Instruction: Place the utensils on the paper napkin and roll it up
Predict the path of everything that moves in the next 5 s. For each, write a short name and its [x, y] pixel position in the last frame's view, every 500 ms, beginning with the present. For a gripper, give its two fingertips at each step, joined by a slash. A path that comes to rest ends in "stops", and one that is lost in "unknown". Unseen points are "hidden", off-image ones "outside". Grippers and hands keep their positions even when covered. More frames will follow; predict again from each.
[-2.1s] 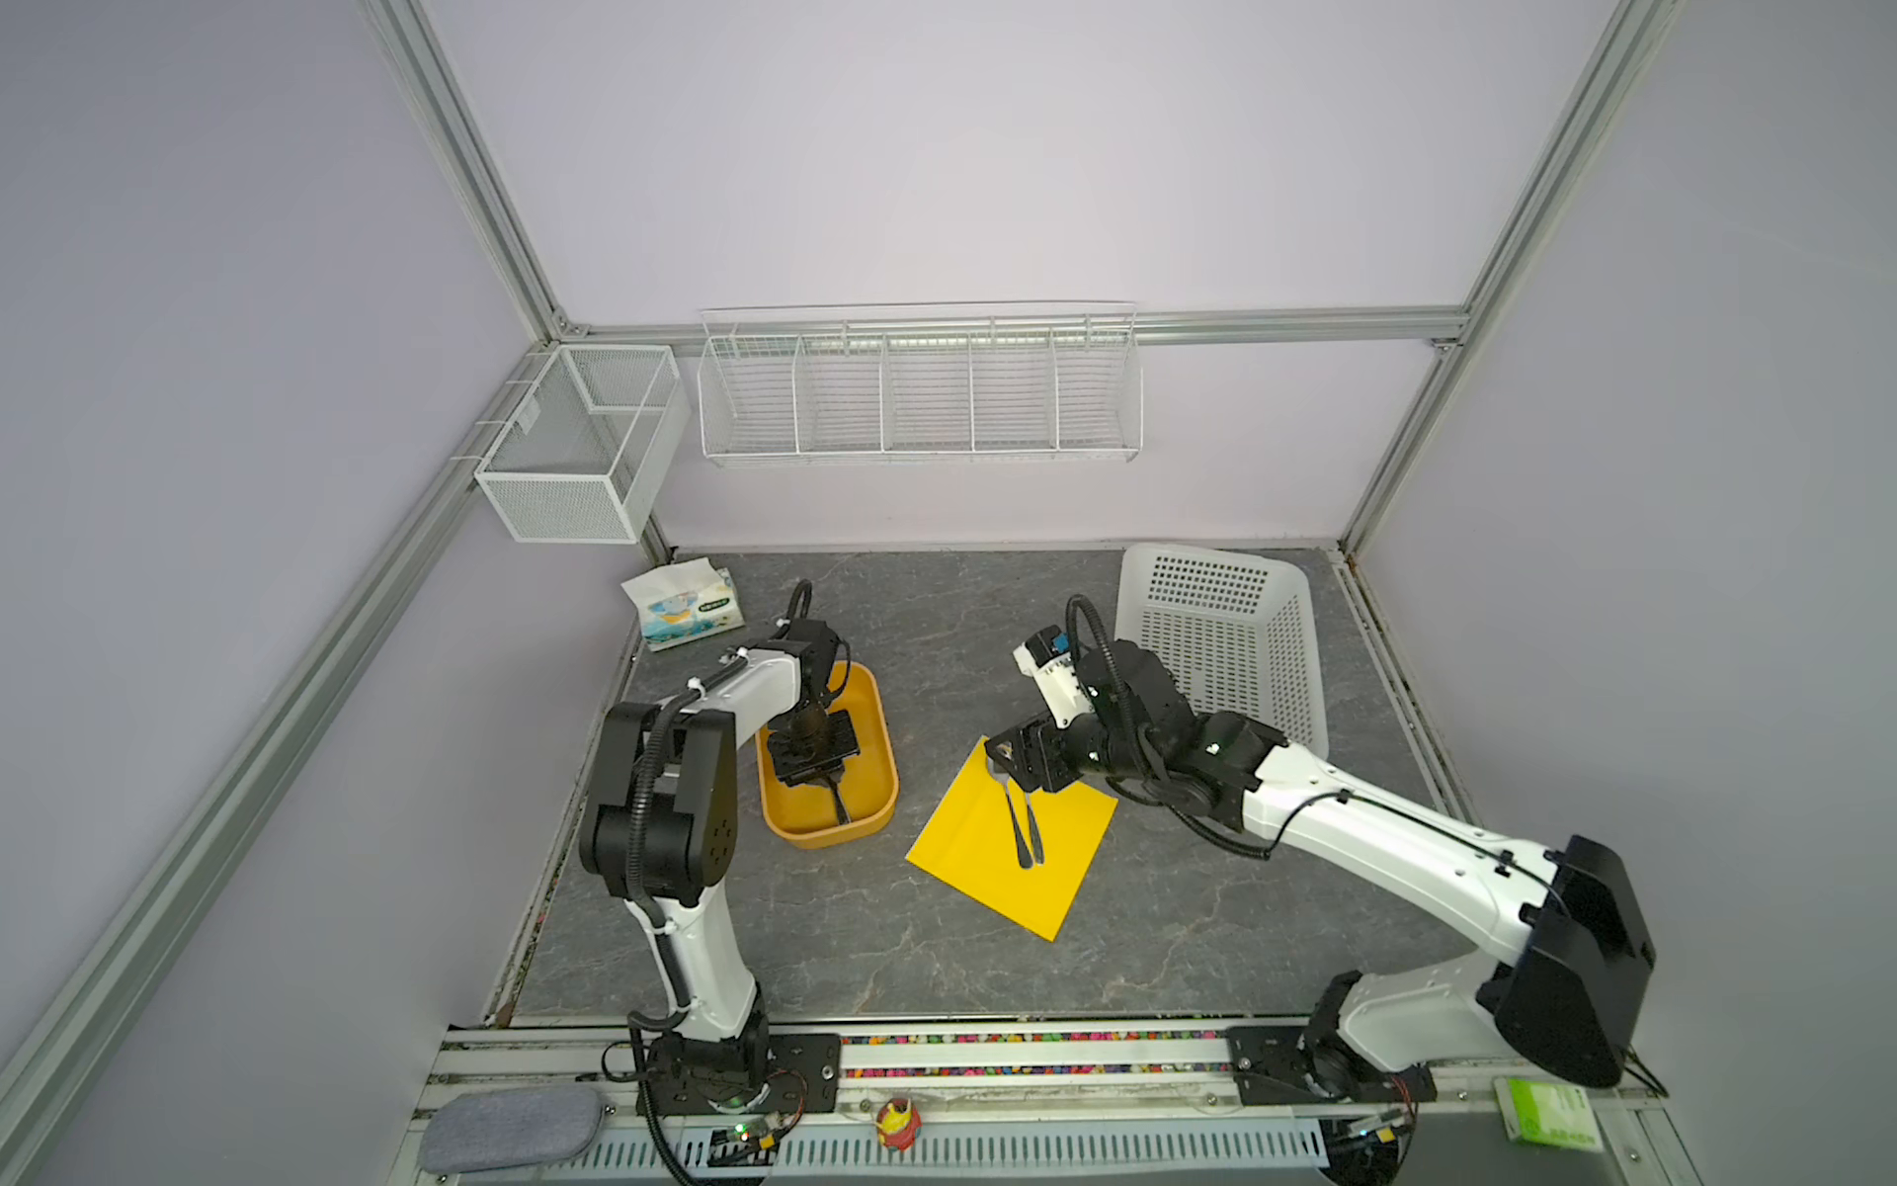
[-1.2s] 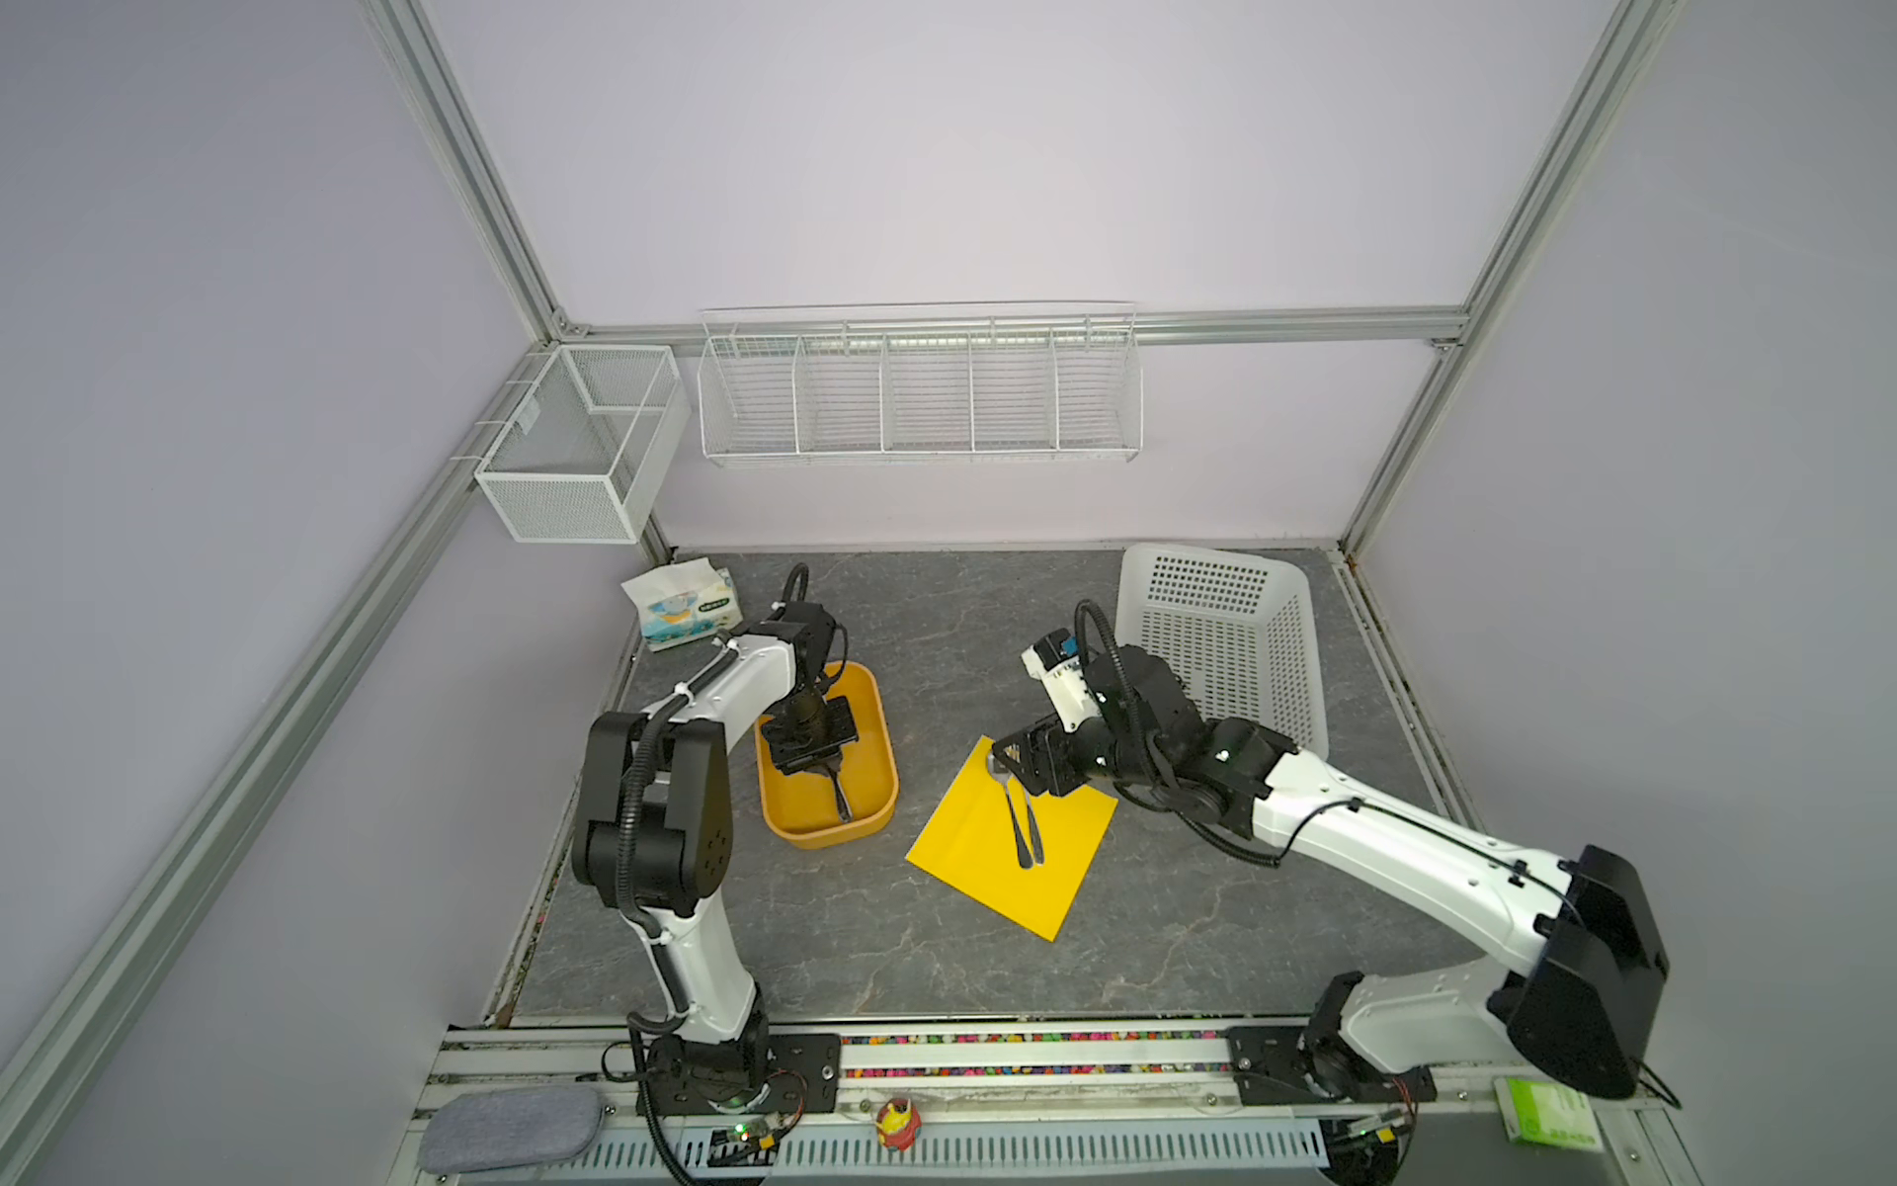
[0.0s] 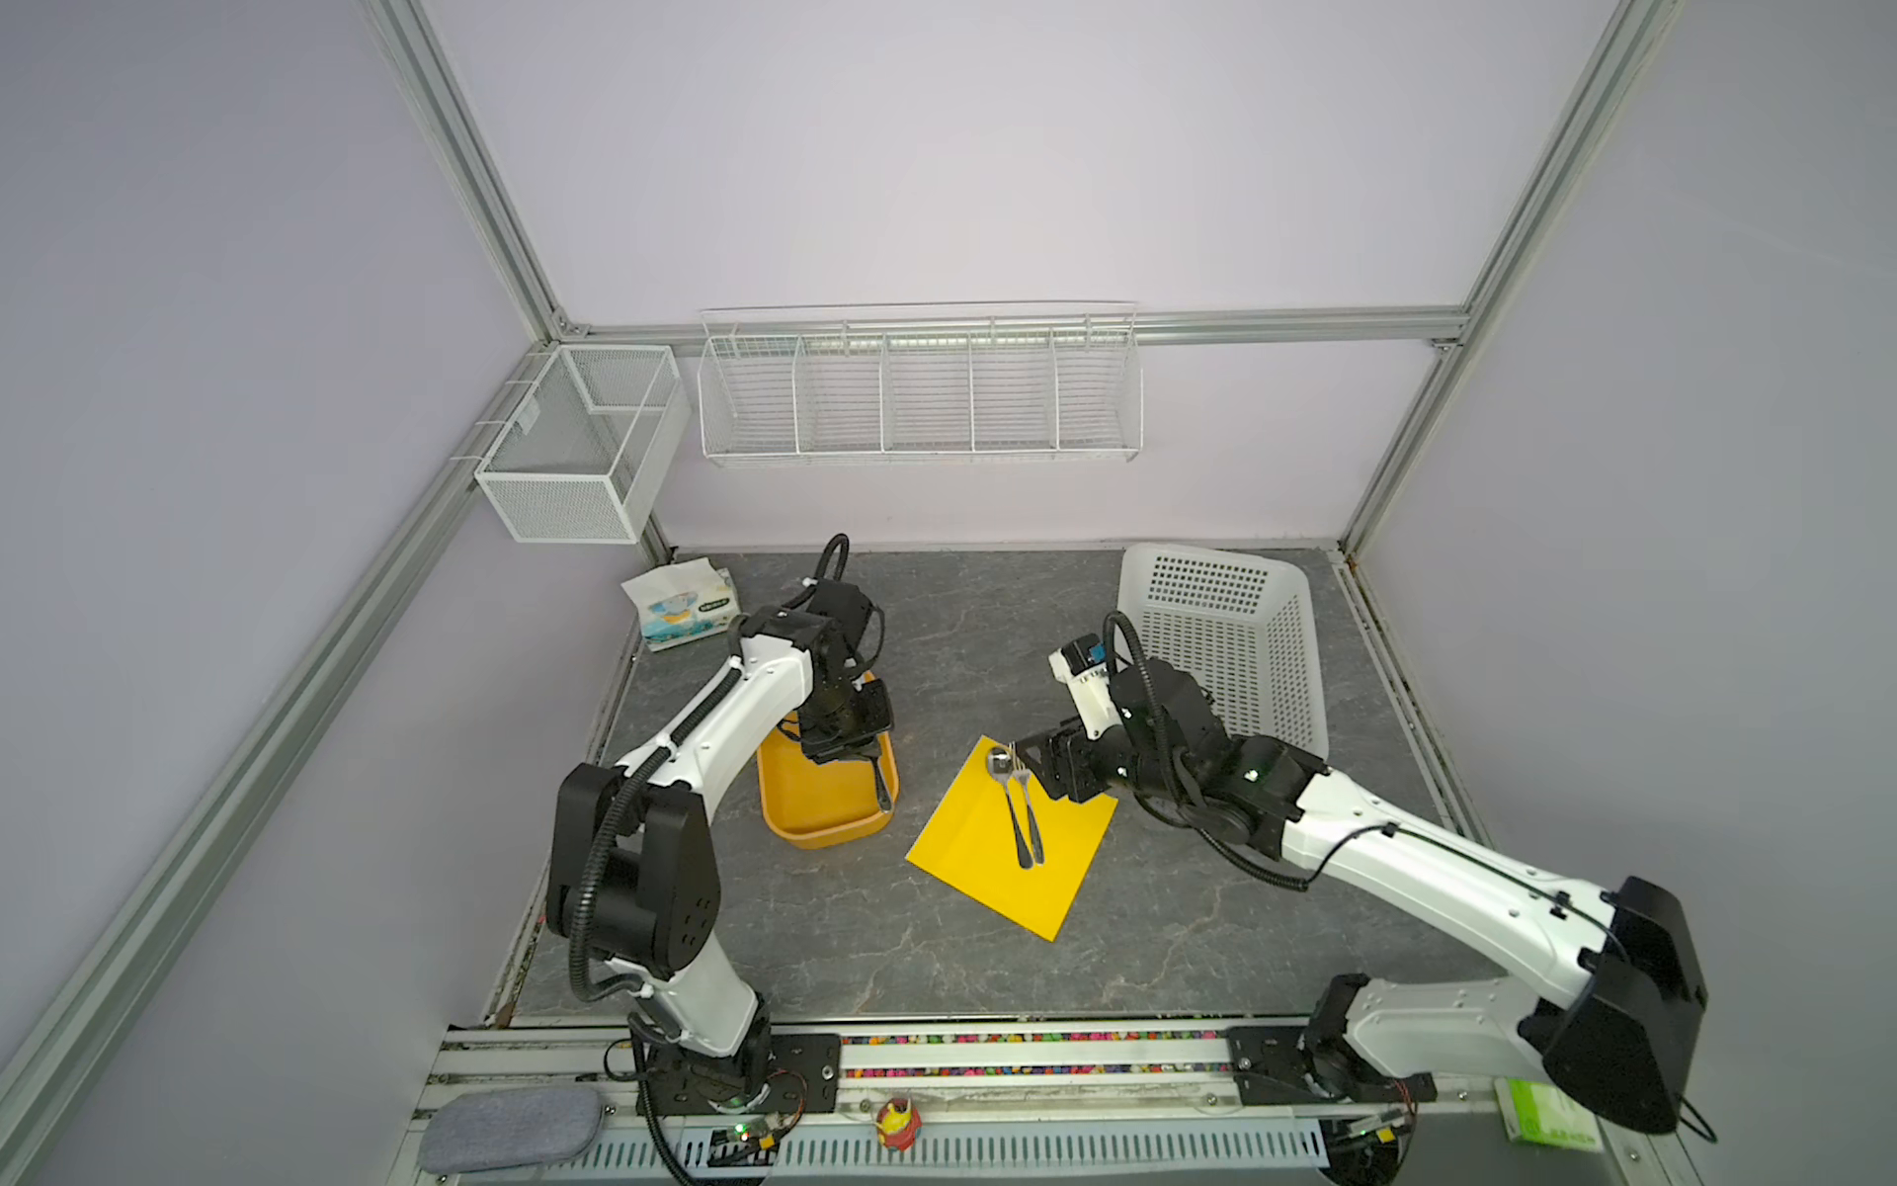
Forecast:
metal knife: [874, 756] [926, 793] [954, 815] [954, 815] [952, 815] [952, 815] [952, 815] [975, 809] [990, 809] stops
left gripper: [865, 747]/[880, 744] [919, 781]/[934, 779] [952, 801]/[966, 801] [948, 798]/[963, 798] [945, 801]/[960, 801] [943, 809]/[960, 809] [943, 812]/[960, 812] [966, 806]/[984, 806] [981, 806]/[999, 806] stops
right gripper: [1017, 747]/[1040, 786] [1030, 749]/[1055, 791] [1037, 750]/[1064, 795] [1037, 750]/[1064, 795] [1037, 750]/[1064, 795] [1037, 750]/[1064, 795] [1037, 750]/[1064, 795] [1040, 750]/[1064, 795] [1040, 750]/[1067, 795] [1045, 757]/[1072, 802] [1049, 794]/[1075, 835]

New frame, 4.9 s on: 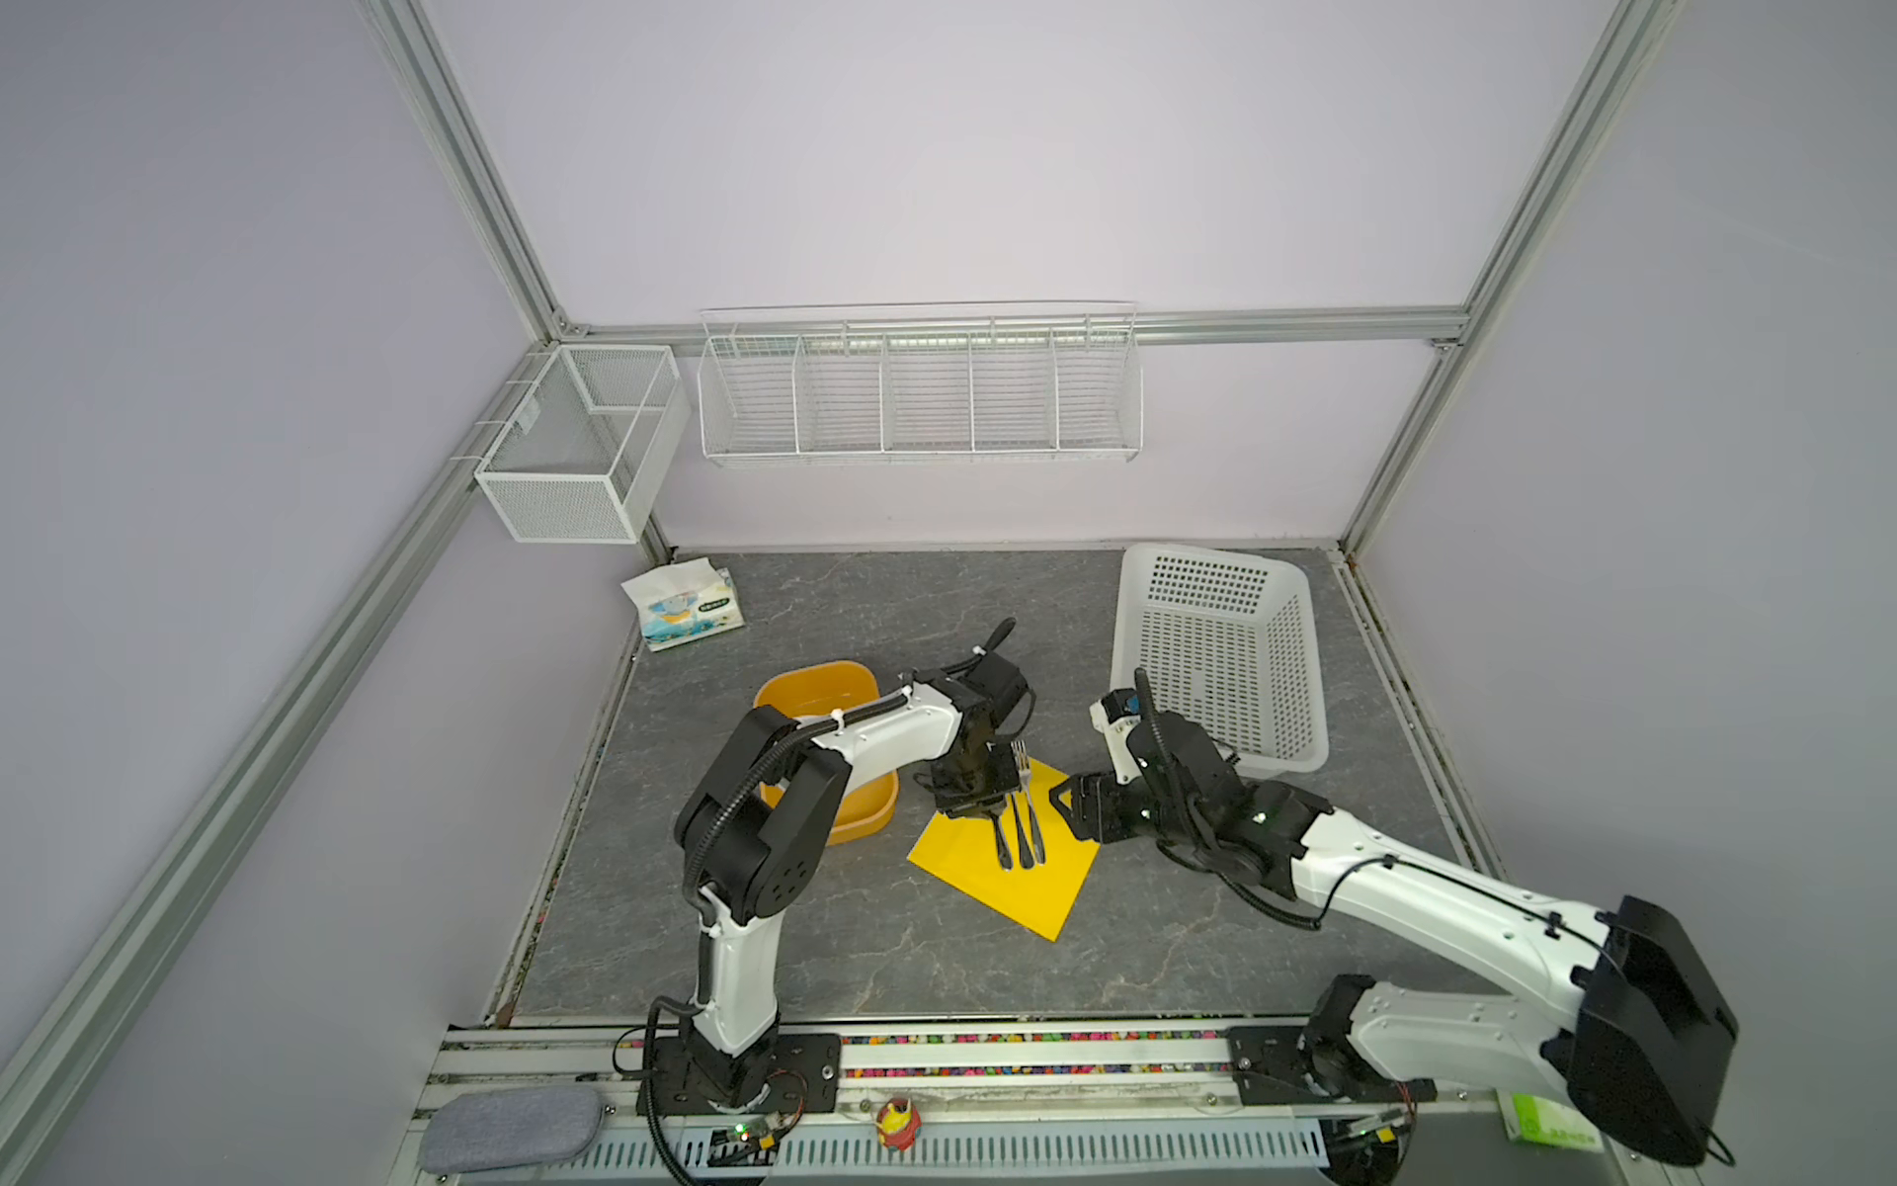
left gripper: [984, 812]/[1002, 809] [987, 812]/[1004, 809] [985, 810]/[1007, 807] [970, 793]/[1001, 788] [946, 803]/[974, 792] [920, 820]/[943, 805] [906, 841]/[924, 823] [906, 861]/[921, 839] [926, 866]/[941, 823] [918, 863]/[934, 812] [928, 866]/[951, 814]
right gripper: [1049, 792]/[1076, 833] [1047, 802]/[1073, 841] [1046, 804]/[1073, 842] [1049, 804]/[1075, 842] [1060, 805]/[1083, 843] [1073, 806]/[1093, 844] [1078, 846]/[1099, 882] [1072, 901]/[1099, 933] [1052, 912]/[1082, 940] [1031, 902]/[1066, 932] [1020, 875]/[1058, 901]

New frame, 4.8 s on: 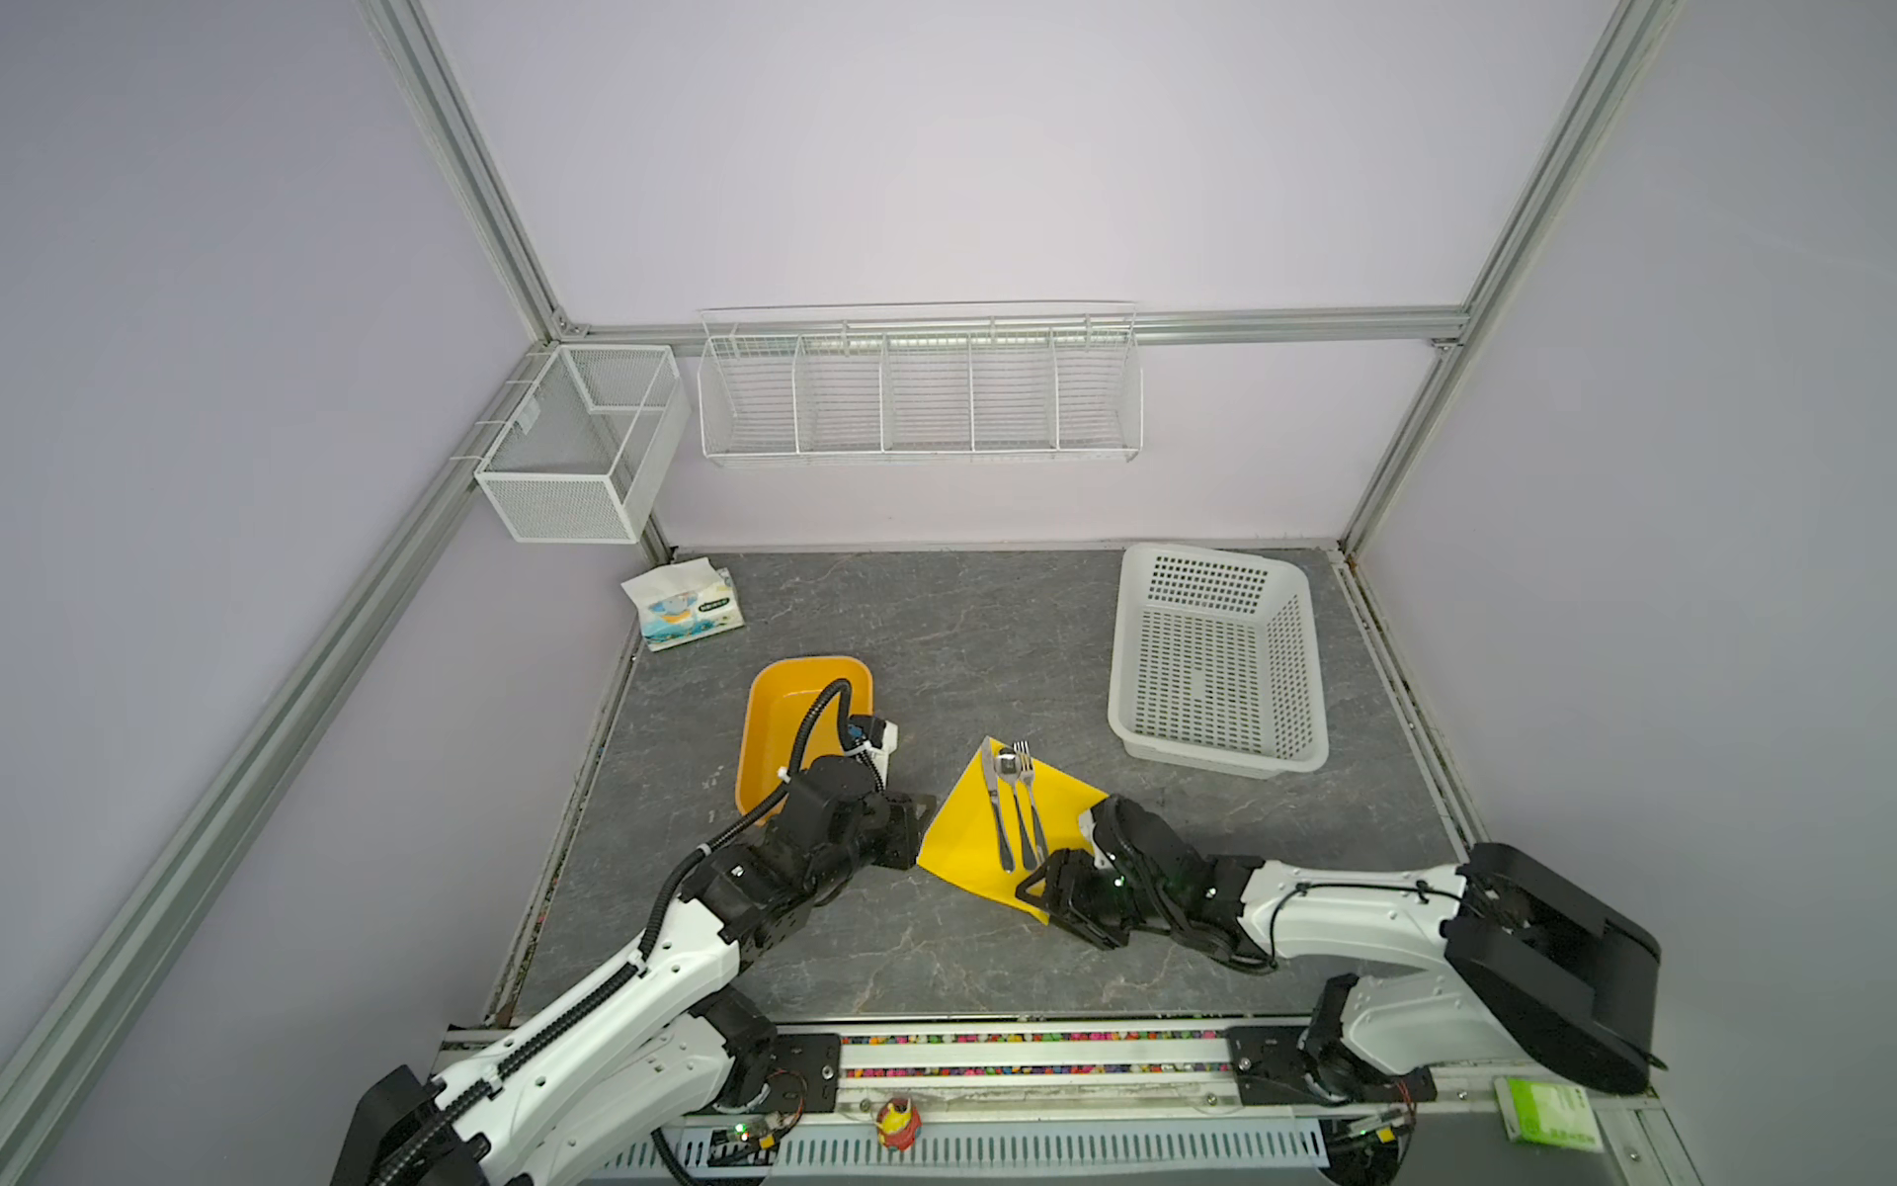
left gripper: [913, 860]/[931, 804] [952, 875]/[981, 830] [984, 903]/[1011, 869] [1017, 931]/[1040, 907] [1021, 926]/[1042, 905] [1027, 921]/[1043, 902] [1024, 907]/[1040, 888] [1025, 890]/[1043, 869] stops
right gripper: [1017, 889]/[1055, 919] [1026, 854]/[1061, 875] [1037, 841]/[1066, 870] [1049, 827]/[1070, 866] [1053, 828]/[1072, 866] [1057, 830]/[1075, 866] [1068, 832]/[1088, 863] [1071, 846]/[1092, 869] [1063, 853]/[1084, 873] [1052, 852]/[1073, 871] [1040, 851]/[1061, 869]

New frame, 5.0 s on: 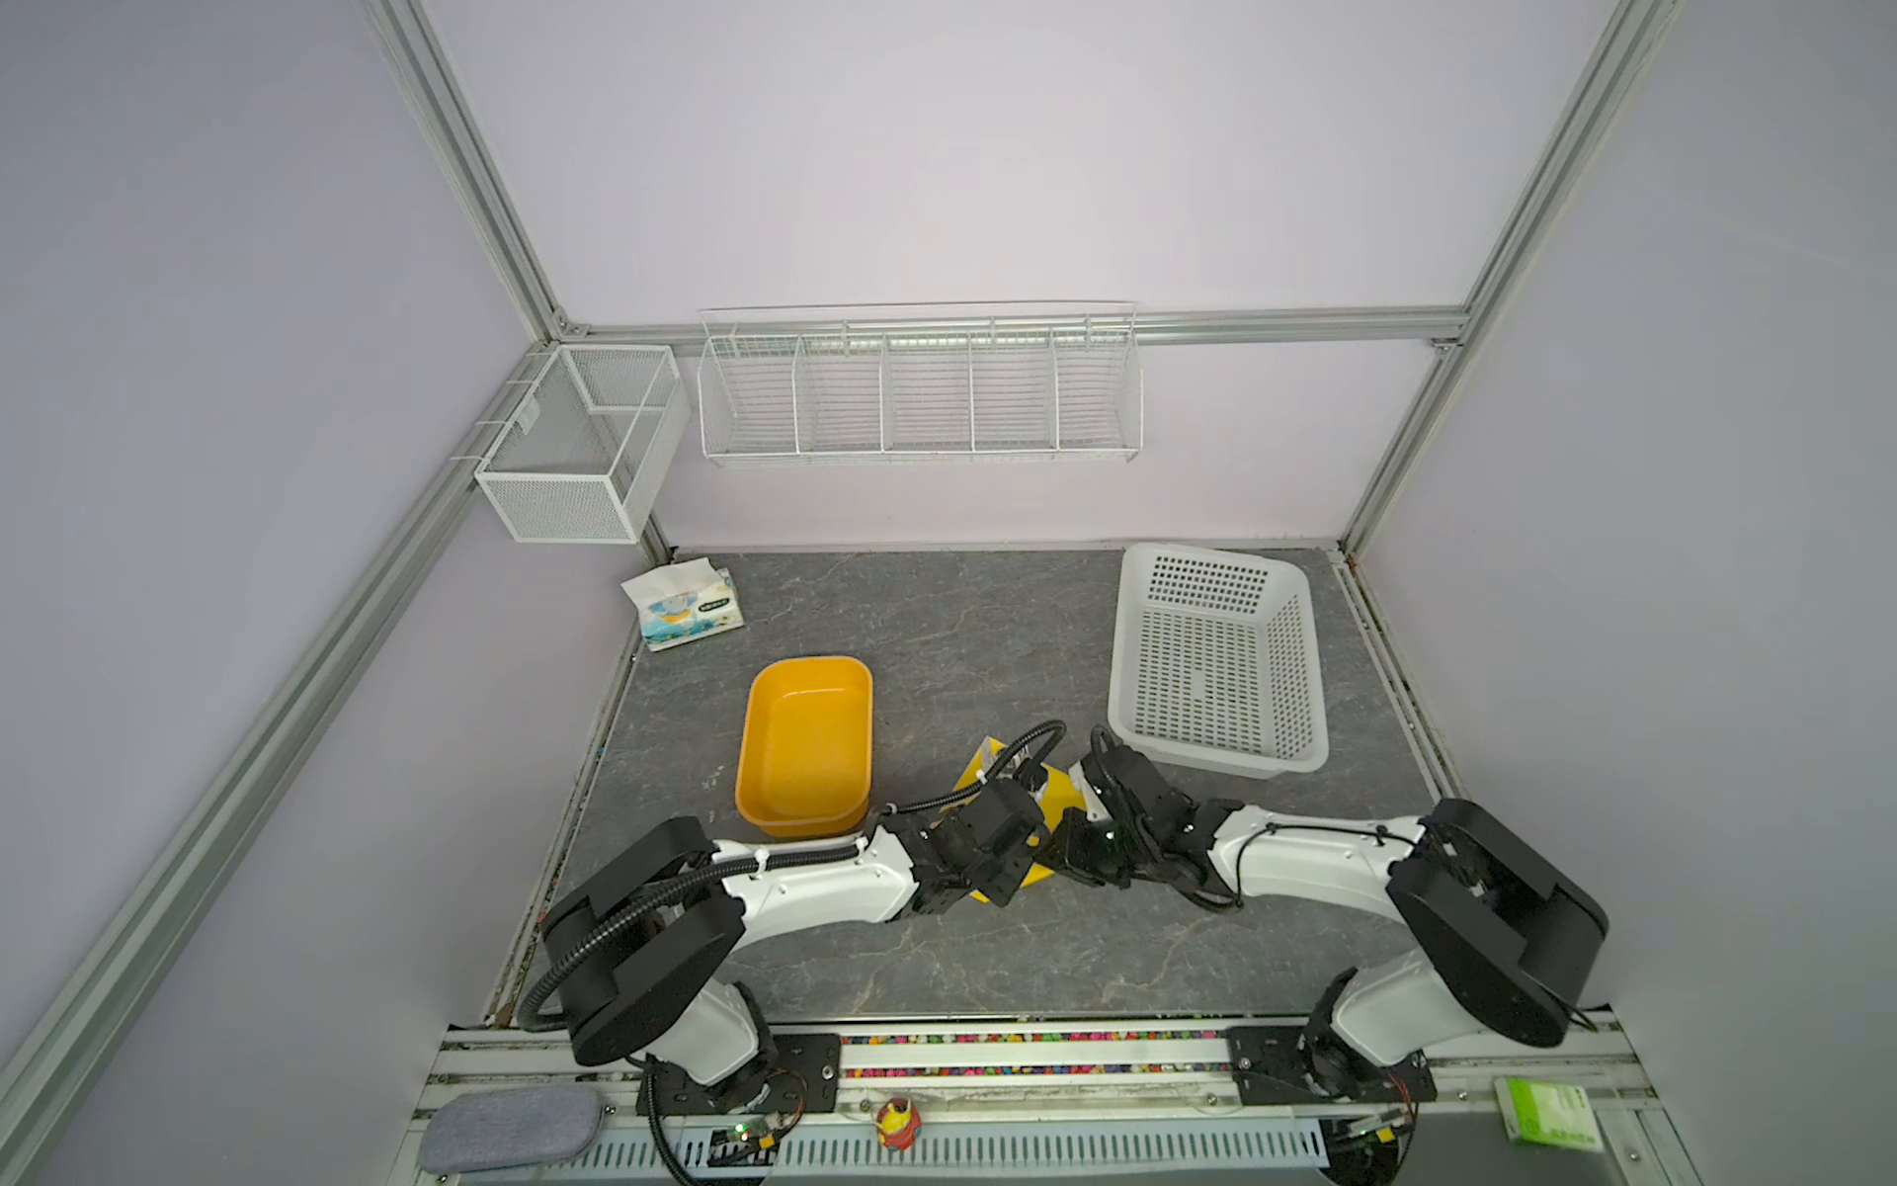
left gripper: [1017, 884]/[1034, 860] [978, 863]/[996, 833] [988, 868]/[1006, 847] [984, 868]/[1002, 844] [997, 870]/[1014, 853] stops

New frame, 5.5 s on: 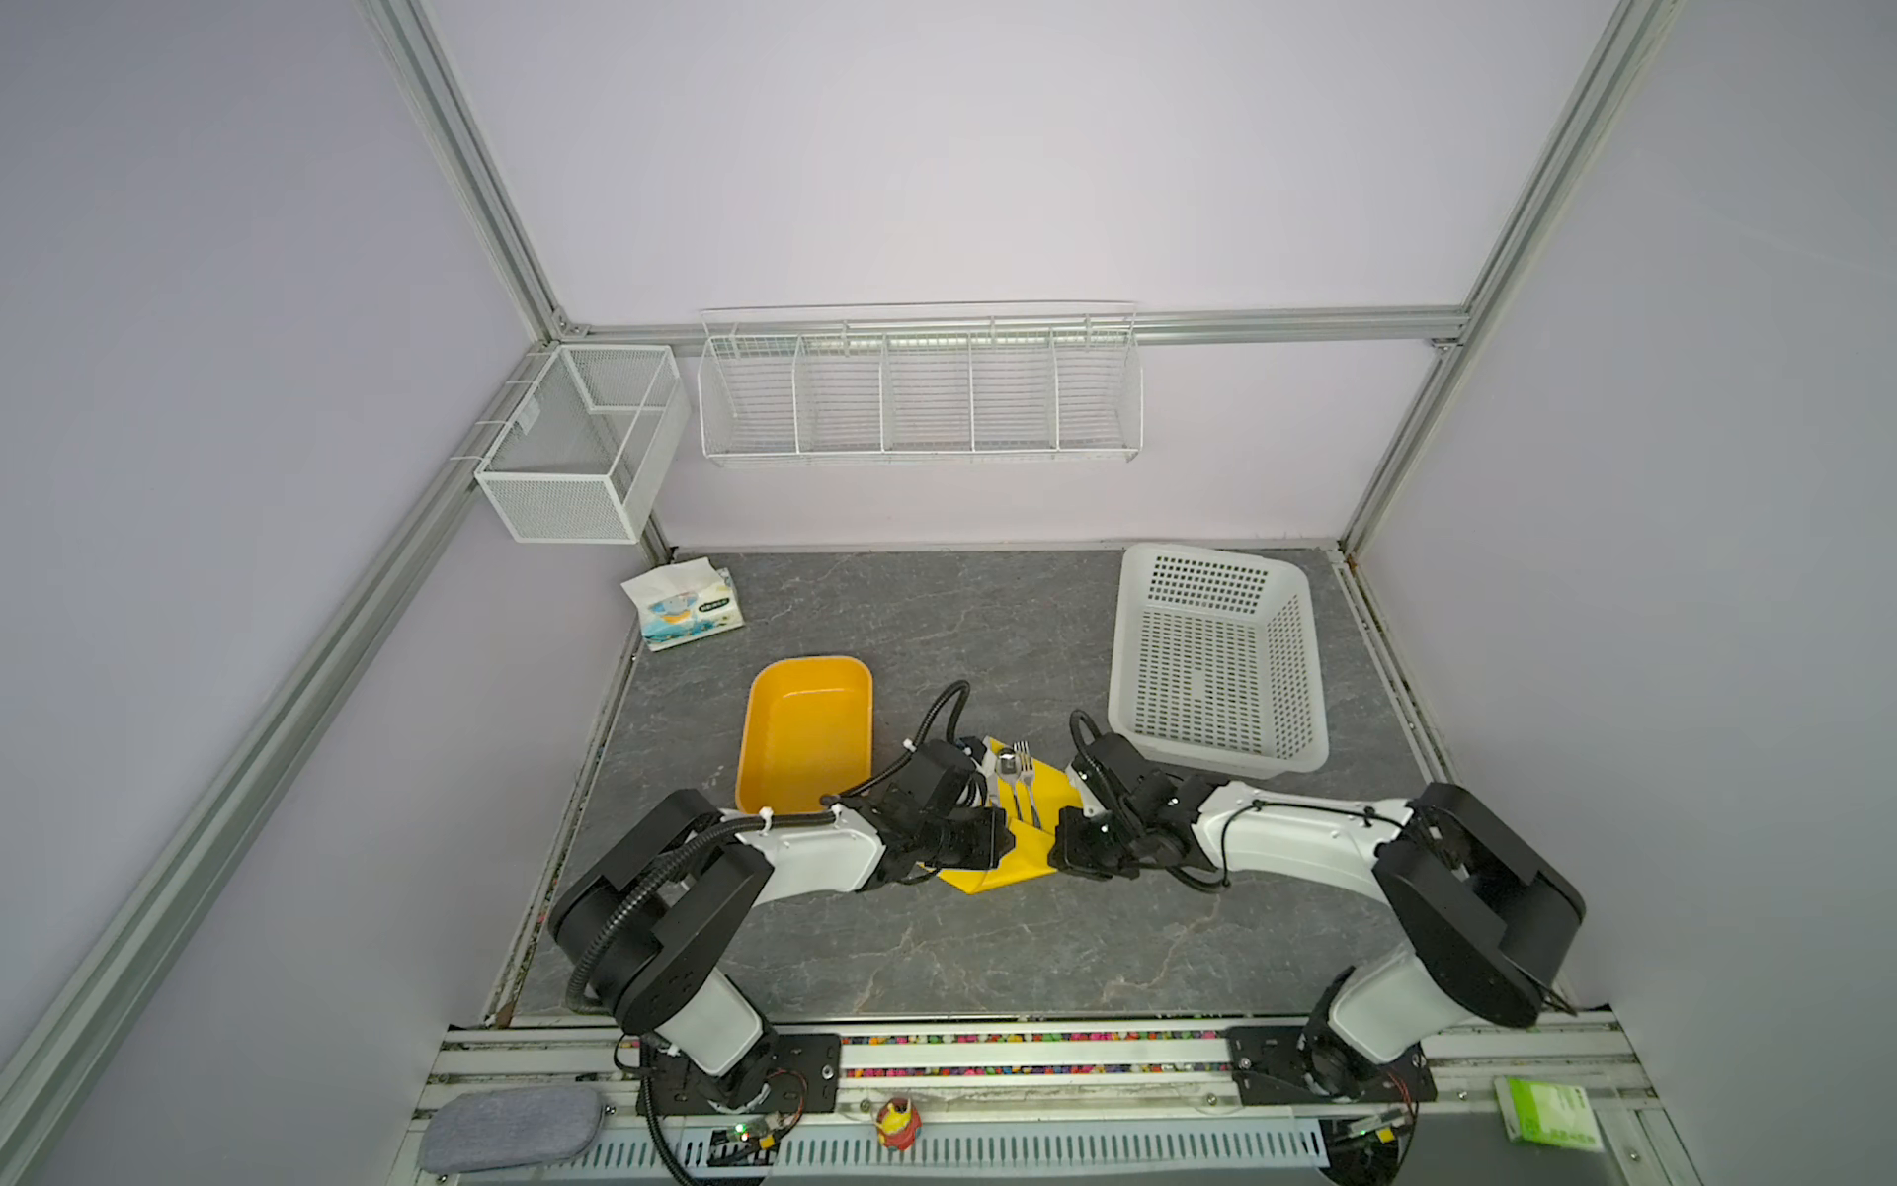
left gripper: [1002, 857]/[1017, 842] [1002, 857]/[1017, 842] [1002, 857]/[1017, 842] [1002, 857]/[1017, 842] [1002, 857]/[1017, 842] [1000, 856]/[1016, 839] [996, 853]/[1013, 833] [995, 853]/[1013, 831] [998, 873]/[1015, 853] [988, 899]/[1002, 875] [978, 903]/[990, 876]
right gripper: [1046, 857]/[1064, 869] [1058, 848]/[1073, 863] [1070, 854]/[1079, 869] [1088, 851]/[1095, 865] [1090, 849]/[1098, 864] [1052, 851]/[1066, 866] stops

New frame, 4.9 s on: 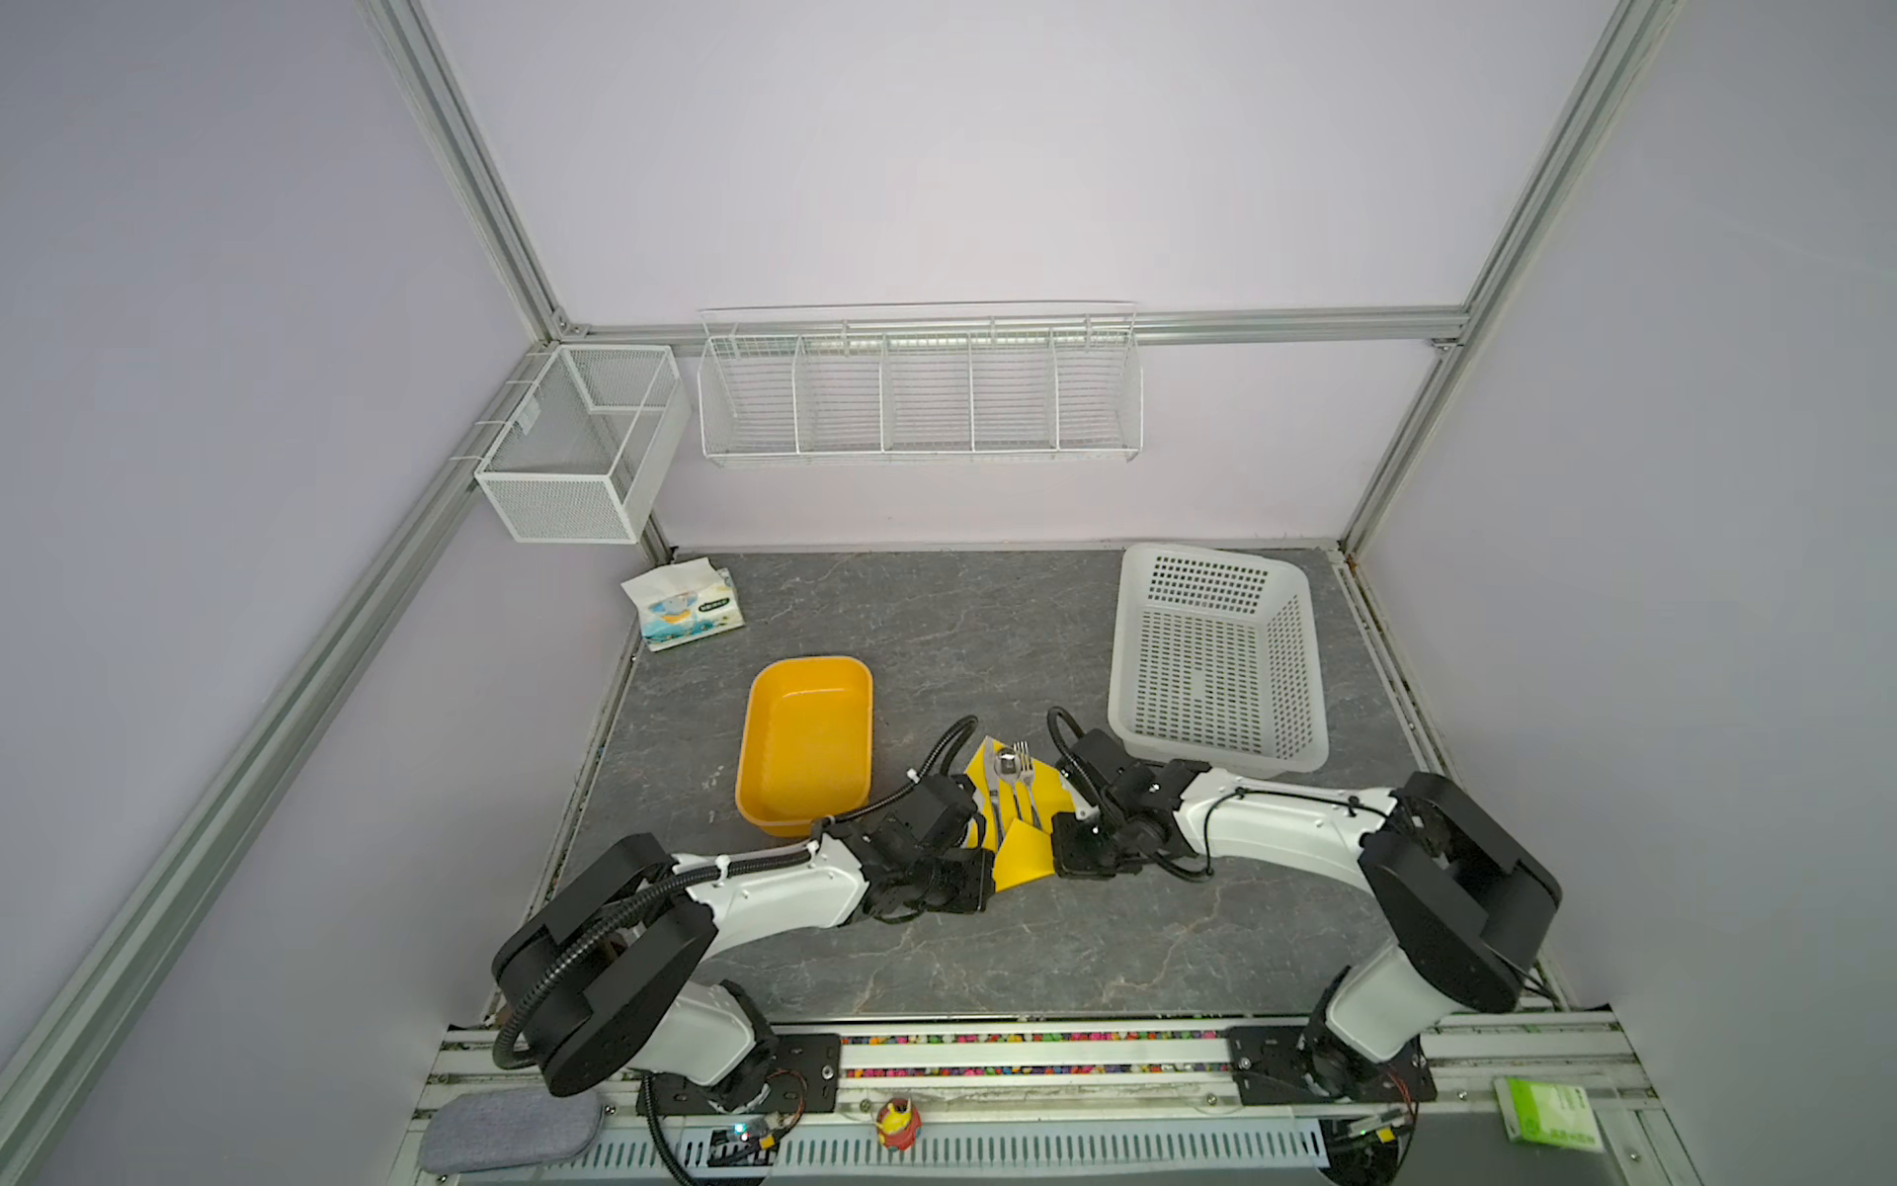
left gripper: [981, 901]/[993, 878] [966, 907]/[978, 872] [979, 902]/[993, 874] [972, 904]/[984, 875] [953, 907]/[962, 865] [970, 886]/[983, 858] [1003, 879]/[1016, 857] [1022, 876]/[1036, 859] stops
right gripper: [1052, 851]/[1061, 869] [1052, 851]/[1061, 869] [1052, 851]/[1061, 869] [1052, 851]/[1061, 869] [1052, 851]/[1061, 869] [1052, 851]/[1061, 869] [1048, 847]/[1057, 867] [1046, 845]/[1055, 866] [1068, 844]/[1078, 863] [1095, 840]/[1107, 858] [1091, 833]/[1103, 851]

